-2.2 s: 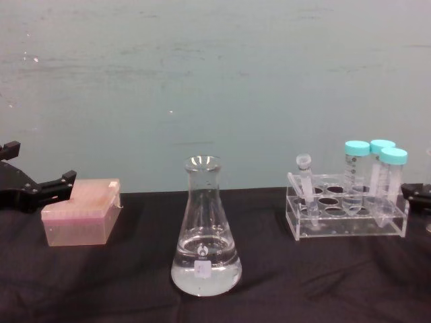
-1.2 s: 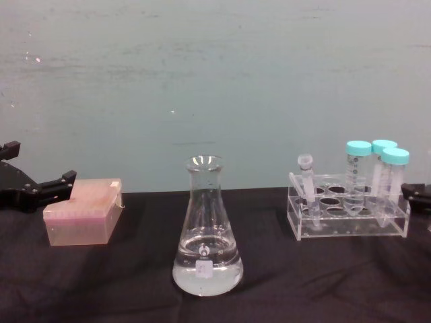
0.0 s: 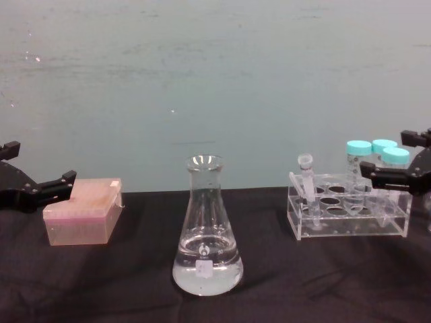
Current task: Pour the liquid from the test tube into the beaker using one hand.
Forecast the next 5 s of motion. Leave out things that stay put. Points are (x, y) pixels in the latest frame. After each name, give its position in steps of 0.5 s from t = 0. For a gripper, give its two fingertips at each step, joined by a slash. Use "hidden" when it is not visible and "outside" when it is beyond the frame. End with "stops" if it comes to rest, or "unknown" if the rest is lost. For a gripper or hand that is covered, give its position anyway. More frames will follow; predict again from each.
right gripper: (364, 169)/(405, 138) (345, 169)/(382, 139) (326, 170)/(360, 140) (307, 170)/(337, 141) (300, 181)/(327, 151) (293, 184)/(321, 153) (290, 186)/(318, 156) (288, 188)/(315, 159) (288, 188)/(315, 158) (288, 187)/(315, 159) (293, 182)/(312, 163)

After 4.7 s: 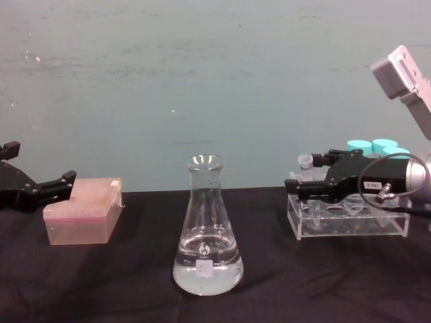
small clear test tube: (310, 191) (310, 191) (311, 189) (311, 186) (311, 165) (307, 140) (296, 124) (281, 116) (267, 116) (255, 122) (246, 127)
right gripper: (289, 186)/(315, 160) (295, 179)/(310, 166) (298, 177)/(310, 167) (298, 173)/(310, 164) (299, 152)/(311, 144) (296, 128)/(308, 120) (284, 112)/(296, 104) (267, 107)/(281, 96) (253, 109)/(267, 97) (238, 118)/(252, 104) (227, 127)/(240, 110)

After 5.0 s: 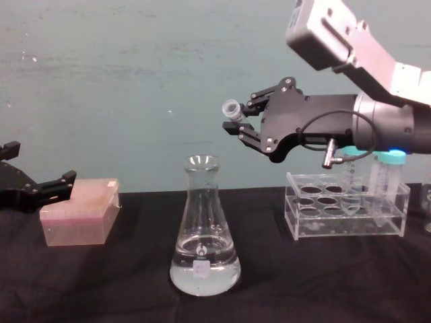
small clear test tube: (246, 127) (238, 128) (238, 129) (237, 130) (237, 131) (237, 135) (235, 135) (233, 132) (232, 131) stops
right gripper: (227, 127)/(240, 110) (217, 133)/(226, 114) (217, 135)/(224, 116) (217, 137)/(222, 119) (217, 139)/(220, 121) (216, 144)/(217, 125) (214, 145)/(214, 126) (214, 144)/(213, 124) (215, 144)/(212, 124) stops

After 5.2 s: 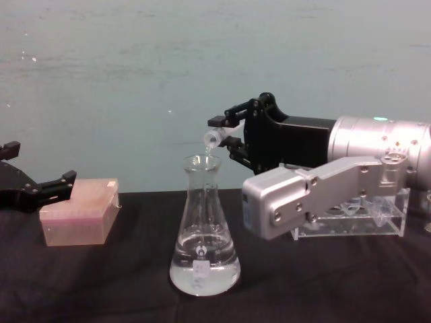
small clear test tube: (232, 129) (228, 127) (242, 117) (281, 109) (306, 118) (308, 134) (309, 149) (306, 162) (307, 170) (308, 171) (308, 184)
right gripper: (217, 141)/(212, 122) (215, 141)/(208, 121) (226, 127)/(225, 108) (263, 107)/(272, 91) (291, 106)/(305, 95) (294, 121)/(308, 112) (295, 136)/(309, 127) (292, 149)/(305, 139) (293, 157)/(306, 148) (294, 158)/(307, 149) (290, 161)/(305, 147)

